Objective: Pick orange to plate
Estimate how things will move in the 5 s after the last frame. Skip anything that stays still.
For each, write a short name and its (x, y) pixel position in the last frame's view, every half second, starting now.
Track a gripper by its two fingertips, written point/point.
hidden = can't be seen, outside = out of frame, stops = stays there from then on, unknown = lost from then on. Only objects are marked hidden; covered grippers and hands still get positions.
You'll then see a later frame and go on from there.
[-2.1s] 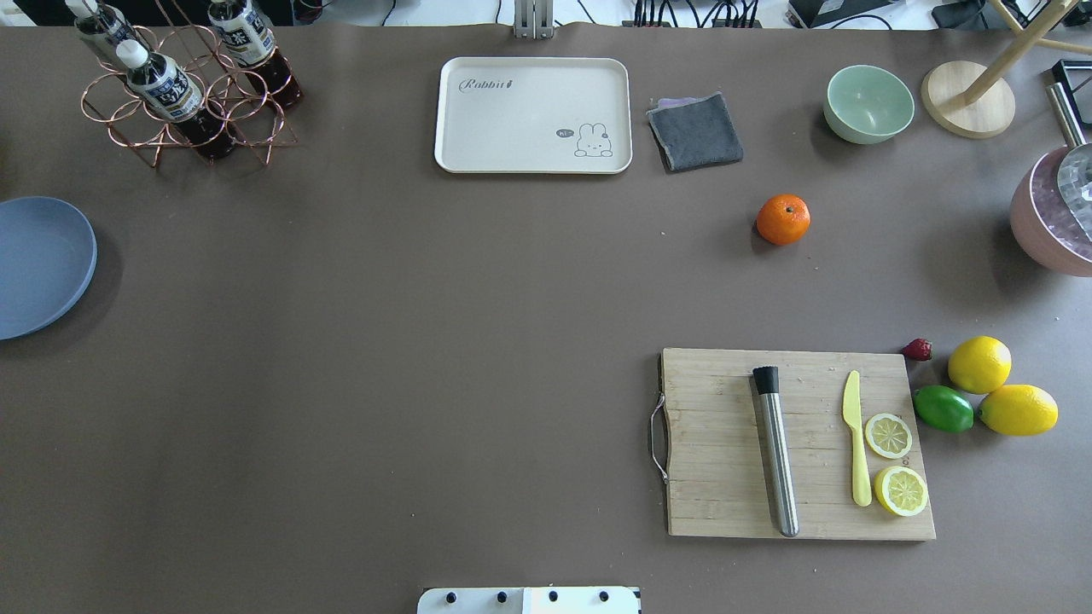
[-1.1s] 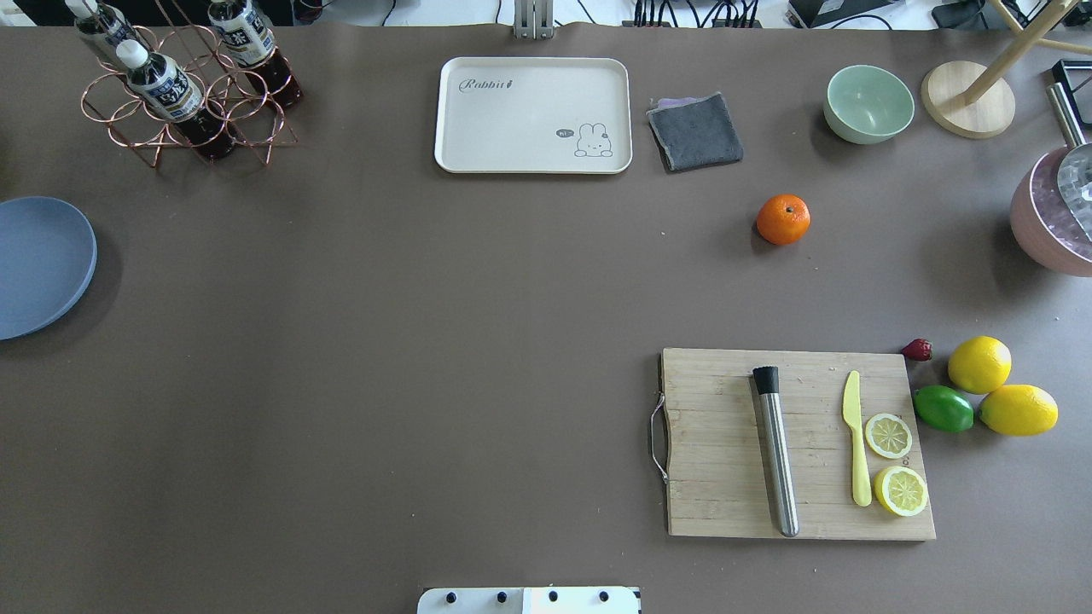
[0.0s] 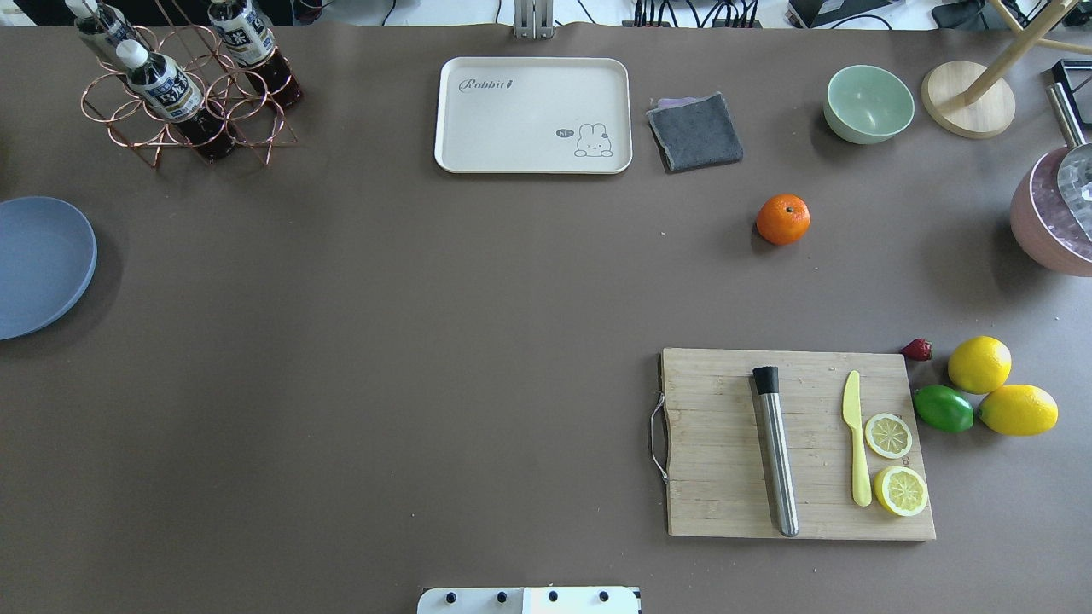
blue plate: (14, 268) (14, 268) (14, 268) (14, 268) (14, 268) (14, 268) (17, 268) (30, 271) (61, 256) (127, 205) (370, 233)
robot's left gripper: outside outside outside outside outside outside outside outside outside (64, 223)/(65, 222) (305, 257)/(307, 257)
robot's right gripper: outside outside outside outside (1087, 220)/outside stops

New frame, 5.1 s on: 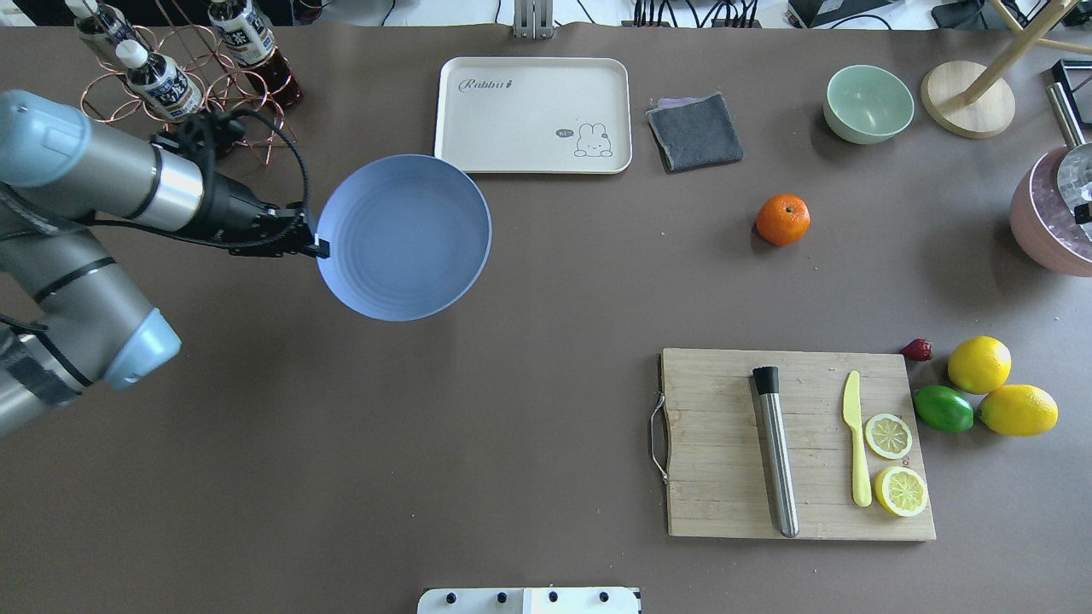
blue plate: (404, 237) (473, 259) (536, 280) stops
orange: (783, 220) (783, 220) (783, 220) (783, 220) (783, 220) (783, 220) (783, 220) (783, 220) (782, 218) (736, 212) (596, 244)
robot's left gripper: (335, 265)/(337, 265) (451, 295)/(453, 294) (440, 295)/(468, 289) (300, 230)/(347, 219) (70, 185)/(117, 188) outside outside outside outside outside outside
robot's right gripper: (1081, 216)/outside (1077, 218)/outside (1051, 217)/outside (949, 194)/(1014, 201) (834, 198)/(901, 200) (771, 202)/(833, 201) (759, 216)/(817, 213) (757, 224)/(814, 220) (758, 223)/(805, 222) (710, 212)/(758, 218) (575, 236)/(623, 251)

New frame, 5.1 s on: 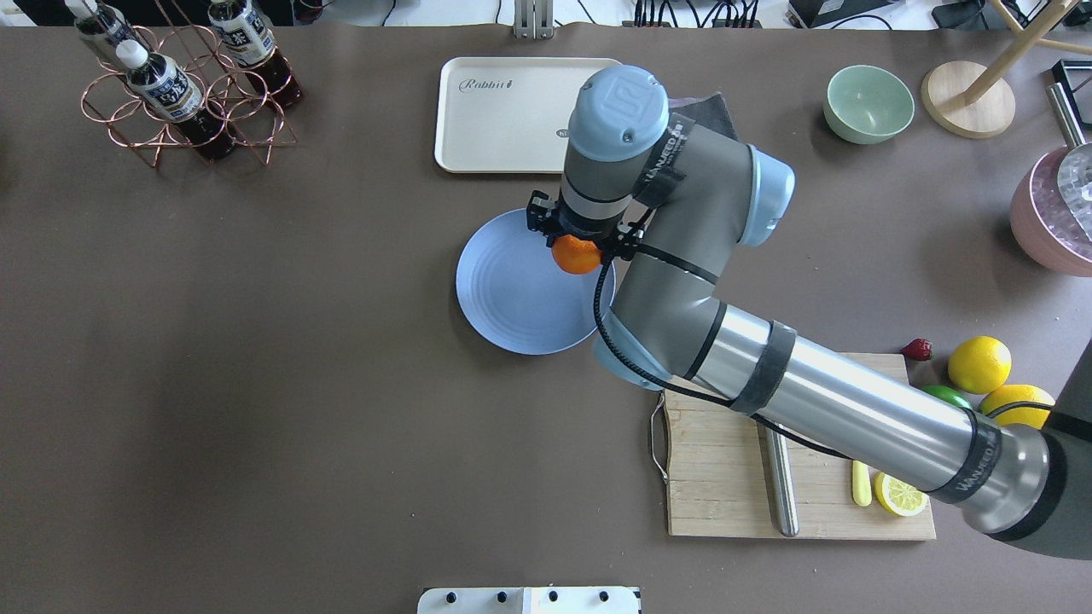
orange: (577, 249) (543, 273) (532, 281) stops
robot's right gripper: (559, 241)/(607, 256) (509, 272)/(556, 286) (513, 279)/(559, 291) (511, 260)/(570, 275) (586, 210)/(647, 222) (730, 174)/(795, 179) (930, 165)/(998, 157) outside outside outside outside

